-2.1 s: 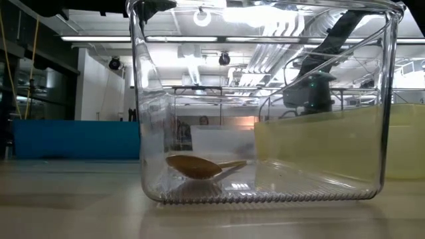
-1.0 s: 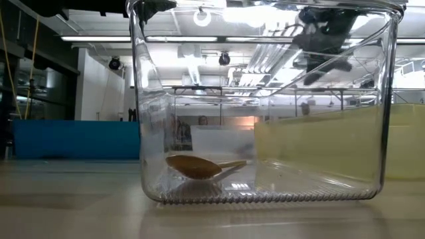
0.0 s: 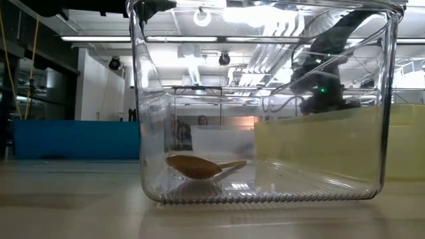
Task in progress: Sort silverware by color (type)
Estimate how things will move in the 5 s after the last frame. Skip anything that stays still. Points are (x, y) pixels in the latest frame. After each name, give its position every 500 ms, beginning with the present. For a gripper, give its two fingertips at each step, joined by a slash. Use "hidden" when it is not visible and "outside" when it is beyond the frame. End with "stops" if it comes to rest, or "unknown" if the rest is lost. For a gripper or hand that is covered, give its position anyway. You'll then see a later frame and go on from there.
robot's right gripper: (332, 140)/(341, 139) (335, 146)/(345, 145) (346, 154)/(353, 150) (349, 154)/(355, 152) (351, 153)/(355, 152) (328, 144)/(341, 145) (327, 146)/(342, 146) (338, 154)/(347, 152) (337, 155)/(345, 153) (335, 136)/(341, 136) (340, 152)/(347, 152)

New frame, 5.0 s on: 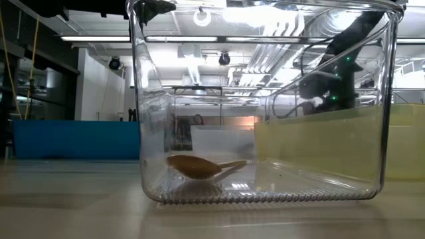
gold round-bowled spoon: hidden hidden hidden hidden (302, 41) (287, 22) (282, 15) (278, 7) (280, 19) (242, 43) (249, 67)
robot's right gripper: (340, 152)/(347, 152) (342, 158)/(348, 158) (352, 158)/(353, 158) (337, 122)/(337, 122) (289, 39)/(289, 39) (277, 16)/(277, 16) (275, 10)/(275, 10) outside (273, 9)/(273, 9) (242, 53)/(242, 53) (256, 95)/(256, 95)

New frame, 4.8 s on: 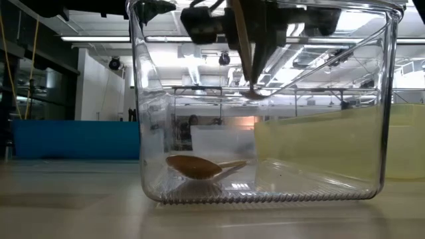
gold round-bowled spoon: (248, 59) (252, 79) (255, 134) (259, 169) stops
robot's left gripper: (175, 6)/(175, 6) (175, 6)/(175, 6) (175, 6)/(175, 6) (175, 6)/(175, 6) (172, 1)/(172, 1) outside outside outside outside outside (154, 75)/(159, 71)
robot's right gripper: (253, 77)/(253, 77) (260, 101)/(256, 101) (259, 100)/(254, 101) (258, 77)/(237, 80) (279, 22)/(271, 31) (313, 42)/(310, 46) outside outside outside outside outside

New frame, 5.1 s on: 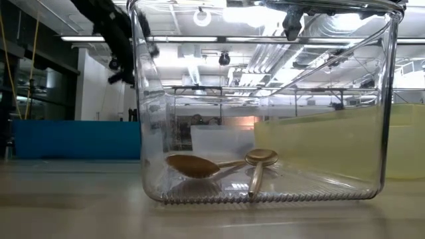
silver spoon: hidden hidden hidden hidden hidden (165, 39) (178, 29) (201, 28) (217, 29) stops
robot's left gripper: (147, 92)/(154, 89) (133, 133)/(140, 132) (120, 145)/(125, 147) (120, 150)/(122, 151) (128, 128)/(129, 129) (161, 60)/(161, 60) (185, 16)/(185, 15) (199, 23)/(199, 22) (220, 22)/(220, 20) (224, 19)/(224, 17) (224, 19)/(224, 15)
robot's right gripper: outside (260, 6)/(260, 6) (260, 11)/(260, 11) (260, 11)/(260, 11) (260, 10)/(260, 10) (260, 10)/(260, 10) (260, 2)/(260, 2) outside outside/(225, 11) outside/(218, 10) outside

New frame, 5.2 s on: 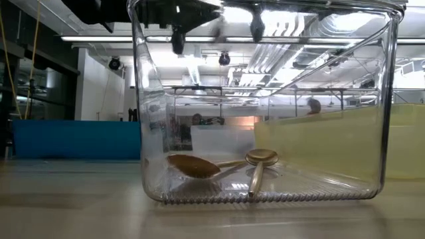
silver spoon: (218, 26) (327, 34) (337, 45) (329, 84) hidden hidden hidden hidden hidden hidden hidden
robot's left gripper: (219, 16)/(219, 11) (181, 15)/(182, 9) (171, 3)/outside (171, 3)/outside (171, 3)/outside (171, 3)/outside (171, 3)/outside (170, 6)/(171, 1) (170, 6)/(171, 1) (170, 6)/(171, 1) (169, 54)/(172, 51)
robot's right gripper: outside (289, 18)/(289, 22) (306, 23)/(306, 26) (306, 75)/(307, 78) (314, 129)/(315, 130) (317, 132)/(321, 136) (305, 97)/(307, 104) (325, 73)/(327, 82) (277, 2)/(277, 17) outside/(276, 8) (275, 0)/(276, 14)

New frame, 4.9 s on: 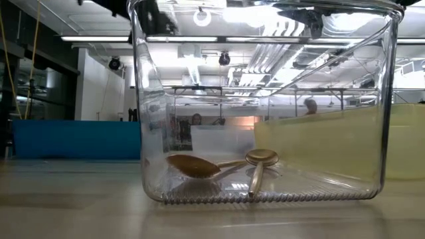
iridescent green-purple utensil: hidden hidden hidden hidden hidden hidden (176, 43) (201, 27) (210, 36) (221, 33) (228, 26)
robot's left gripper: (175, 34)/(177, 30) (145, 111)/(152, 111) (144, 137)/(152, 139) (142, 145)/(150, 149) (145, 145)/(146, 146) (157, 100)/(157, 100) outside outside outside outside outside
robot's right gripper: outside/(276, 13) (275, 2)/(276, 17) (275, 3)/(276, 18) (275, 3)/(276, 18) (275, 3)/(276, 19) (276, 8)/(277, 24) (277, 0)/(277, 17) outside/(275, 8) outside/(244, 15) (211, 3)/(211, 19) (218, 15)/(218, 16)

